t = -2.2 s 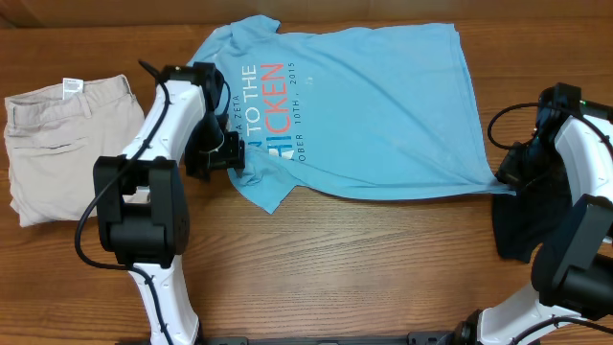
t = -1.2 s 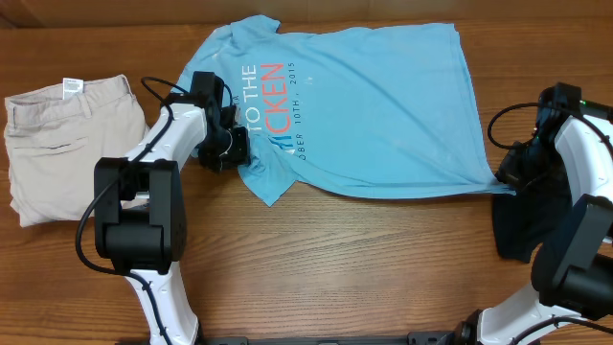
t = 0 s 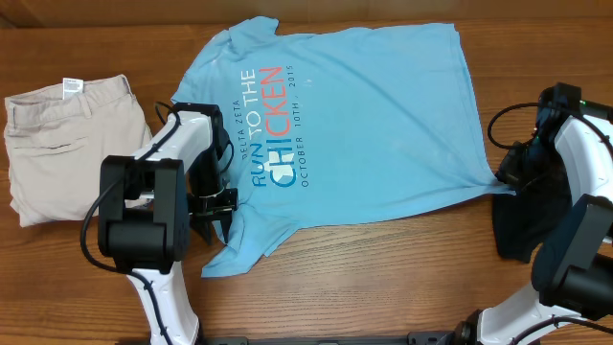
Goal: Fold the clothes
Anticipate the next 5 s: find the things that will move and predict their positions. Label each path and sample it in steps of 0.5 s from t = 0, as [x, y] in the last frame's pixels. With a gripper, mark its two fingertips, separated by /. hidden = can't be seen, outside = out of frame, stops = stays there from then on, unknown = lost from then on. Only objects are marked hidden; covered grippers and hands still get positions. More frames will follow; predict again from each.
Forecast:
light blue printed T-shirt: [333, 129] [331, 129] [331, 129] [327, 130] [319, 130] stops
robot's left gripper: [212, 243]/[226, 242] [194, 187]/[218, 181] [218, 193]/[224, 191] [195, 190]/[202, 188] [179, 176]/[189, 172] [156, 163]/[182, 153] [162, 197]/[193, 188] [176, 230]/[209, 218] [189, 221]/[210, 213] [193, 239]/[218, 229] [205, 233]/[205, 233]

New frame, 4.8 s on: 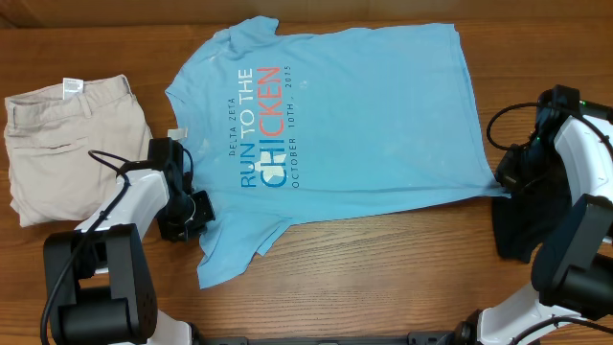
robot's left gripper: [203, 233]/[204, 233] [198, 226]/[199, 226] [156, 229]/[156, 229] [148, 209]/[149, 209] [158, 170]/[160, 169] [167, 176]/[168, 175] [168, 177]/[169, 176] [168, 177]/[170, 176] [168, 177]/[169, 176] [175, 173]/[175, 173] [184, 175]/[184, 174]
robot's right gripper: [510, 192]/[512, 193] [510, 191]/[510, 191] [532, 185]/[532, 185] [538, 171]/[539, 171] [530, 143]/[532, 144] [486, 160]/[492, 163] [449, 189]/[456, 192] [445, 180]/[456, 185] [446, 189]/[446, 189] [526, 153]/[526, 153] [532, 174]/[532, 174]

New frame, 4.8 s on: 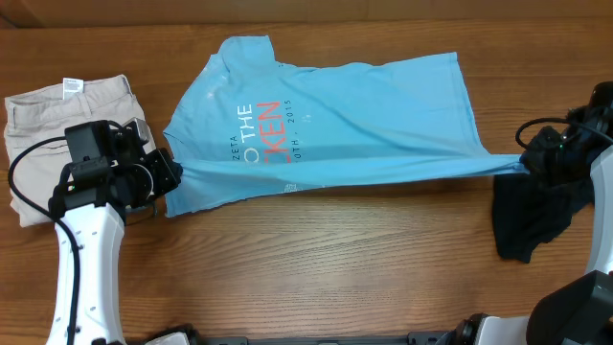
robot's left gripper: [179, 170]/[179, 170] [180, 190]/[181, 190] [171, 158]/[171, 158] [185, 156]/[186, 155] [196, 155]/[198, 154] [187, 145]/[191, 142] [191, 147]/[195, 145] [195, 150]/[199, 148] [196, 156]/[200, 154] stops
robot's right gripper: [529, 166]/[529, 166] [534, 180]/[535, 180] [534, 155]/[536, 156] [511, 157]/[514, 159] [506, 149]/[509, 151] [494, 145]/[497, 147] [498, 142]/[503, 144] [500, 142]/[505, 144] [490, 149]/[503, 155] [484, 149]/[496, 155] [490, 148]/[490, 148]

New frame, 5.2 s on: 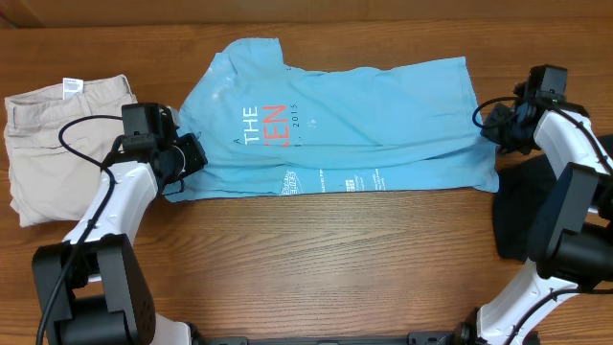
robot's left gripper: [196, 158]/[201, 156] [197, 158]/[200, 156] [193, 143]/[196, 141] [197, 145]/[206, 141] [177, 58]/[211, 48] [201, 65]/[228, 55] [204, 62]/[226, 52] [222, 63]/[224, 62] [225, 77]/[225, 77] [226, 82]/[226, 81] [227, 82]/[227, 82]
robot's right gripper: [493, 134]/[493, 134] [490, 124]/[490, 124] [483, 127]/[489, 130] [478, 134]/[492, 142] [485, 102]/[509, 113] [481, 104]/[505, 115] [480, 106]/[504, 117] [480, 105]/[504, 116] [472, 69]/[500, 76] [441, 65]/[468, 69] [443, 66]/[470, 69]

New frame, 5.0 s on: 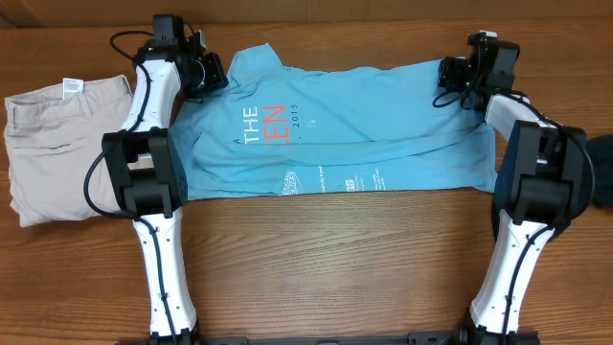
robot's left gripper: [227, 82]/[227, 82] [230, 81]/[230, 81] [230, 81]/[230, 81] [230, 80]/[230, 80] [230, 80]/[230, 80] [230, 79]/[230, 79] [214, 62]/[214, 62] [212, 71]/[213, 71] stops
robot's right gripper: [443, 66]/[470, 69] [450, 67]/[466, 69] [455, 67]/[463, 69] [457, 56]/[468, 58] [457, 60]/[463, 62] [467, 63]/[470, 64] [482, 63]/[487, 65] [483, 66]/[492, 69] [471, 38]/[490, 43] [460, 60]/[475, 65] [467, 66]/[467, 66]

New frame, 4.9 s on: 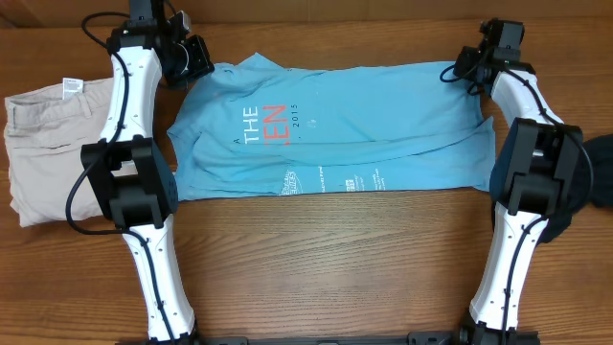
light blue printed T-shirt: [330, 128] [331, 136] [332, 144] [332, 154] [335, 157] stops
robot's left gripper: [212, 67]/[212, 67] [213, 72]/[213, 72] [200, 88]/[200, 88] [191, 116]/[191, 116] [196, 133]/[196, 133] [191, 152]/[191, 152] [191, 180]/[199, 177] [187, 172]/[199, 169] [186, 140]/[203, 136] [196, 135]/[215, 131] [195, 135]/[215, 130]
robot's right gripper: [467, 64]/[467, 64] [483, 71]/[483, 71] [501, 85]/[501, 85] [507, 121]/[508, 121] [509, 130]/[509, 130] [508, 132]/[509, 132] [507, 134]/[510, 135] [503, 136]/[519, 141] [492, 151]/[515, 162] [477, 154]/[498, 165] [473, 160]/[479, 164]

